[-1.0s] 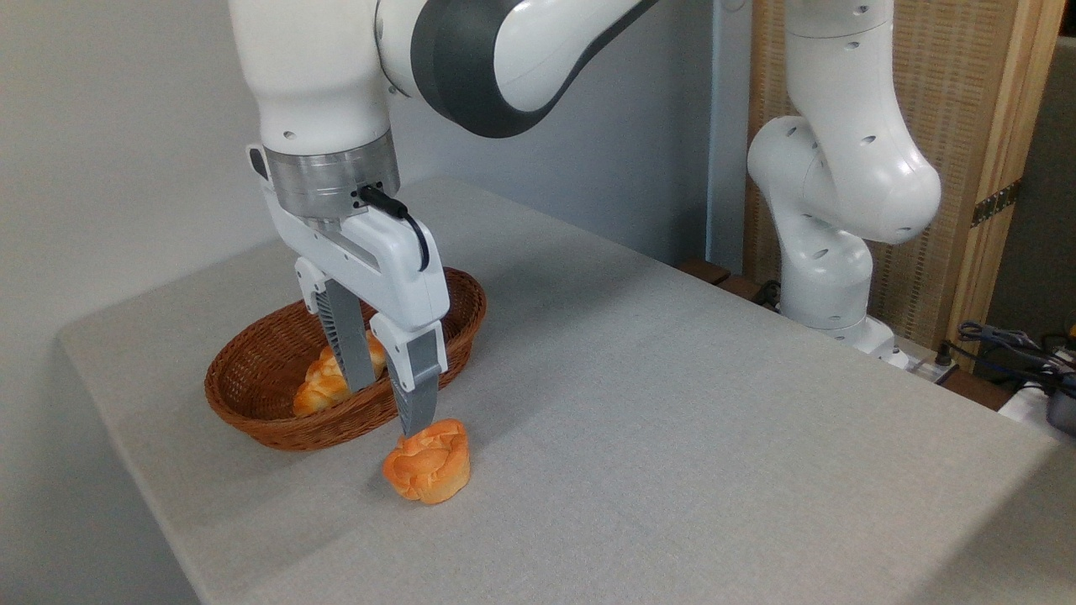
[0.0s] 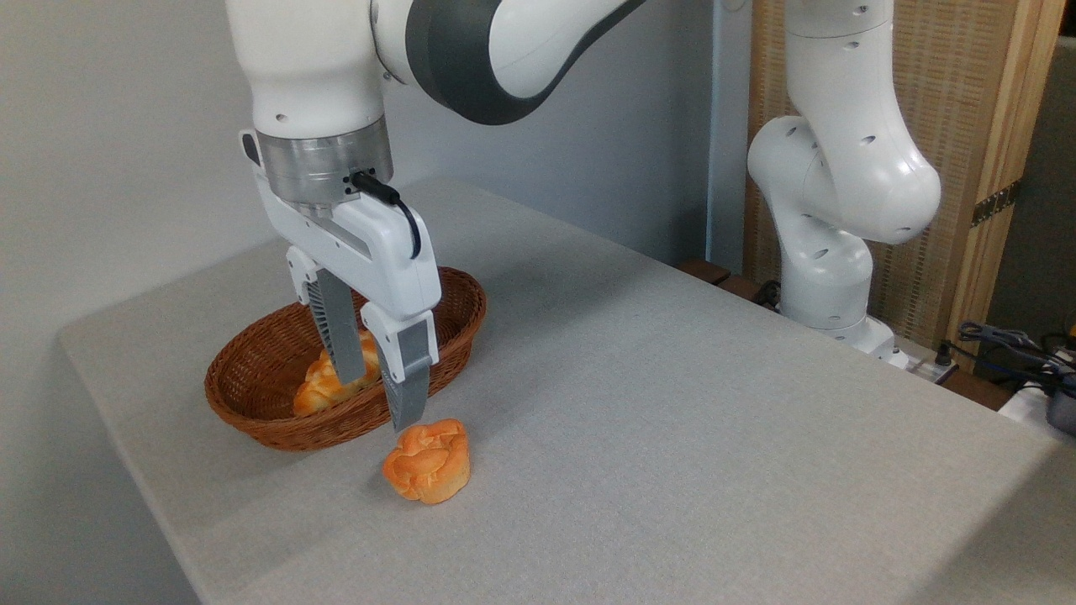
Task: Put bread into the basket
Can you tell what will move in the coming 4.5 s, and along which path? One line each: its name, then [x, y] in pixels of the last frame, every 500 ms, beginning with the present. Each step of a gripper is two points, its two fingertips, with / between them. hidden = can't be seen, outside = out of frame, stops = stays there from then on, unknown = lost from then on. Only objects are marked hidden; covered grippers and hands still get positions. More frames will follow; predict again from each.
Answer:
orange muffin-shaped bread: [427, 462] [427, 462] [427, 462] [426, 463] [426, 463] [412, 445] [377, 398] [343, 351] [344, 360] [373, 370]
robot gripper: [405, 429]/[351, 382] [452, 462]/[398, 415] [456, 465]/[407, 422] [450, 469]/[409, 432] [445, 473]/[412, 441] [428, 457]/[401, 428] [394, 410]/[369, 382] [360, 362]/[338, 335] [356, 354]/[323, 314] [359, 379]/[314, 330]

